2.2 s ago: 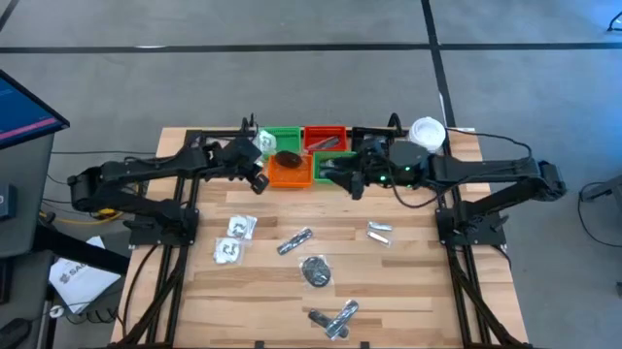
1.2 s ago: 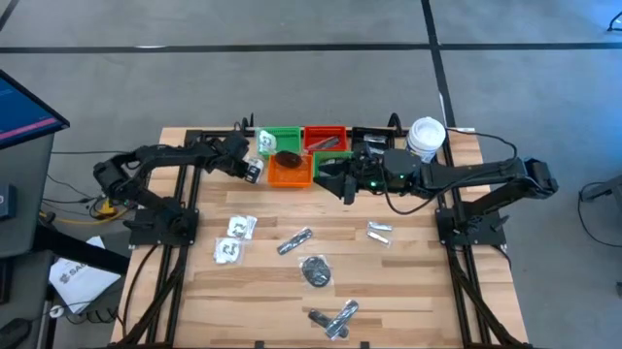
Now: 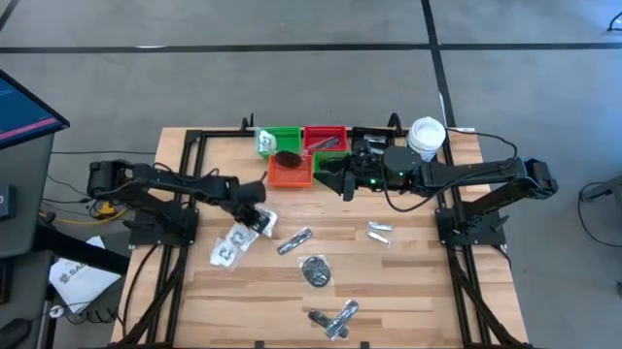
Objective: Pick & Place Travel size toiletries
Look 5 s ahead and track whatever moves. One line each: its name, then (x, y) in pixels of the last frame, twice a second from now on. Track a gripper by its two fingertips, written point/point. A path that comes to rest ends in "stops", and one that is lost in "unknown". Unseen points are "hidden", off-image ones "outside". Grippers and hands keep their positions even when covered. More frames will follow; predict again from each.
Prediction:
white plastic-wrapped packet: (263, 221) (269, 229) (270, 227) (270, 227) (270, 227) (270, 229) (271, 227) (274, 209) (277, 191) (278, 167) (276, 142)
robot's left gripper: (257, 224)/(257, 224) (280, 222)/(280, 222) (273, 203)/(276, 205) (260, 200)/(268, 205) (263, 204)/(270, 209) (270, 211)/(276, 216) (271, 221)/(273, 223) (274, 220)/(274, 221) (276, 190)/(276, 190) (272, 161)/(272, 161) (268, 134)/(268, 134)

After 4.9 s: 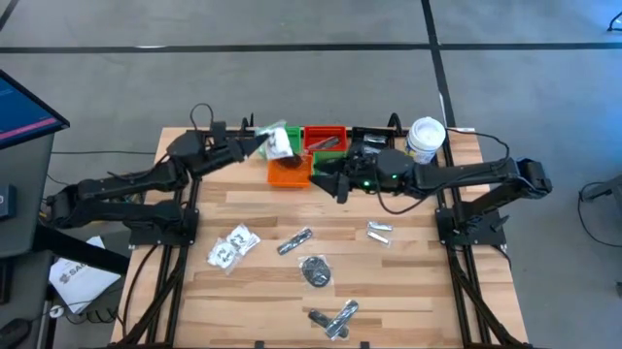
white plastic-wrapped packet: (275, 141) (279, 148) (280, 151) (280, 159) (281, 168) (283, 184) (296, 190) (297, 198) (294, 195) stops
robot's left gripper: (268, 135)/(268, 135) (271, 142)/(271, 142) (272, 144)/(272, 144) (273, 147)/(273, 147) (269, 155)/(269, 157) (268, 169)/(265, 177) (273, 186)/(267, 191) (293, 187)/(282, 188) (291, 185)/(278, 186) (289, 184)/(272, 184) (289, 184)/(271, 185)
robot's right gripper: (308, 175)/(314, 165) (291, 167)/(299, 162) (280, 167)/(287, 162) (284, 169)/(285, 168) (286, 179)/(286, 179) (291, 198)/(291, 198) (307, 201)/(307, 201) (307, 206)/(307, 206) (307, 205)/(307, 205) (306, 201)/(306, 201) (305, 199)/(305, 199)

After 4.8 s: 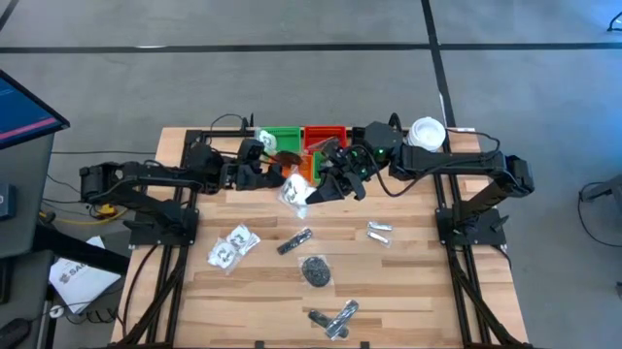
white plastic-wrapped packet: (295, 191) (295, 190) (293, 191) (292, 192) (294, 183) (290, 164) (281, 139) (274, 123) (280, 120) (284, 124) (276, 132)
robot's left gripper: (289, 183)/(271, 184) (287, 189)/(270, 190) (282, 190)/(274, 190) (279, 192)/(278, 192) (280, 186)/(280, 186) (281, 164)/(281, 164) (278, 138)/(278, 138) (273, 122)/(273, 122) (275, 125)/(275, 125) (282, 121)/(282, 121) (277, 129)/(277, 129)
robot's right gripper: (306, 202)/(306, 202) (304, 196)/(304, 196) (304, 195)/(304, 195) (304, 195)/(304, 195) (308, 193)/(306, 191) (318, 183)/(312, 181) (323, 177)/(316, 174) (330, 167)/(321, 162) (332, 142)/(331, 136) (340, 138)/(339, 132) (349, 134)/(345, 129)

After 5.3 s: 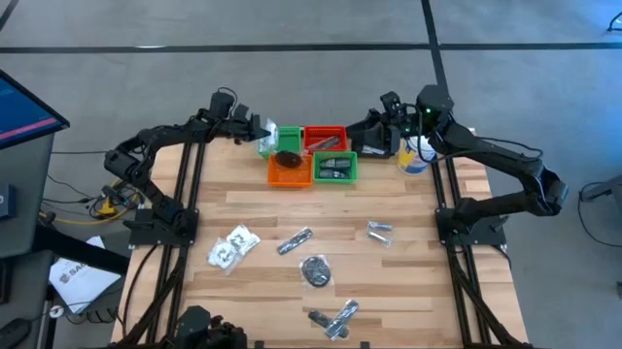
robot's left gripper: (271, 134)/(271, 134) (267, 142)/(267, 142) (267, 137)/(267, 137) (262, 142)/(262, 142) (258, 141)/(262, 139) (253, 118)/(257, 117) (263, 124)/(264, 124) (277, 153)/(278, 154) (288, 194)/(289, 196) (289, 223)/(290, 225) (288, 257)/(290, 259)
robot's right gripper: (349, 135)/(345, 130) (349, 135)/(345, 130) (349, 134)/(345, 129) (349, 134)/(345, 129) (348, 133)/(345, 128) (348, 132)/(345, 127) (344, 138)/(340, 132) (333, 157)/(330, 151) (333, 194)/(328, 186) (337, 226)/(332, 217) (328, 247)/(327, 237)

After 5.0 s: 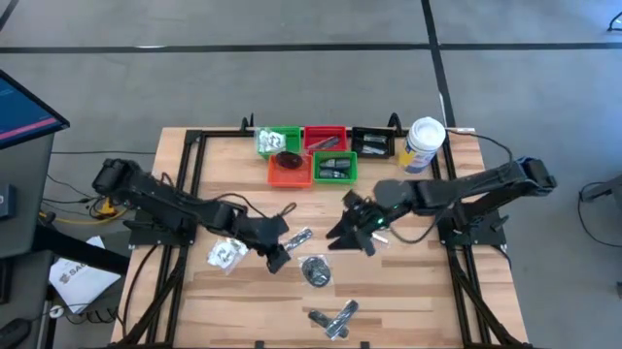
robot's left gripper: (288, 257)/(290, 259) (284, 270)/(284, 270) (272, 262)/(272, 262) (277, 250)/(277, 250) (281, 236)/(281, 236) (287, 227)/(287, 227) (288, 223)/(288, 223) stops
robot's right gripper: (328, 247)/(327, 237) (317, 264)/(318, 260) (314, 263)/(315, 263) (314, 261)/(314, 261) (314, 261)/(314, 261) (317, 246)/(317, 246) (318, 247)/(318, 247) (316, 237)/(316, 237) (316, 236)/(316, 236) (320, 235)/(320, 235) (322, 240)/(322, 240)

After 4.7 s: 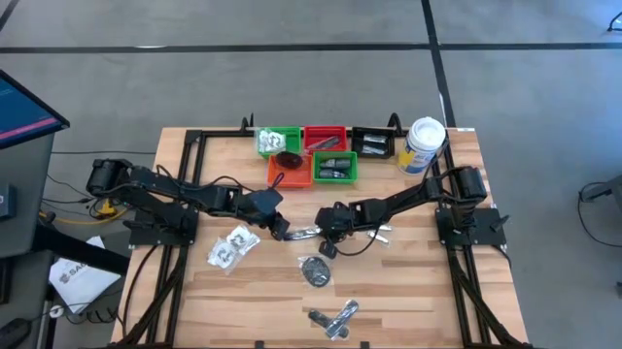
slim dark wrapped toiletry: (302, 234) (303, 232) (303, 230) (302, 233) (301, 236) (299, 240) (296, 242) (295, 248) (297, 235) (294, 218) (291, 213)
robot's left gripper: (289, 224)/(289, 224) (287, 220)/(289, 222) (283, 223)/(293, 228) (288, 233)/(295, 239) (288, 240)/(293, 245) (291, 245)/(295, 249) (292, 247)/(292, 247) (292, 253)/(292, 253) (296, 241)/(296, 241) (293, 214)/(294, 214) (290, 212)/(290, 212)
robot's right gripper: (321, 235)/(321, 235) (321, 242)/(321, 242) (321, 242)/(321, 242) (321, 242)/(321, 242) (321, 240)/(321, 240) (320, 240)/(320, 240) (314, 247)/(314, 247) (314, 240)/(316, 232) (316, 230)/(319, 220) (309, 221)/(311, 214) (307, 215)/(309, 209)

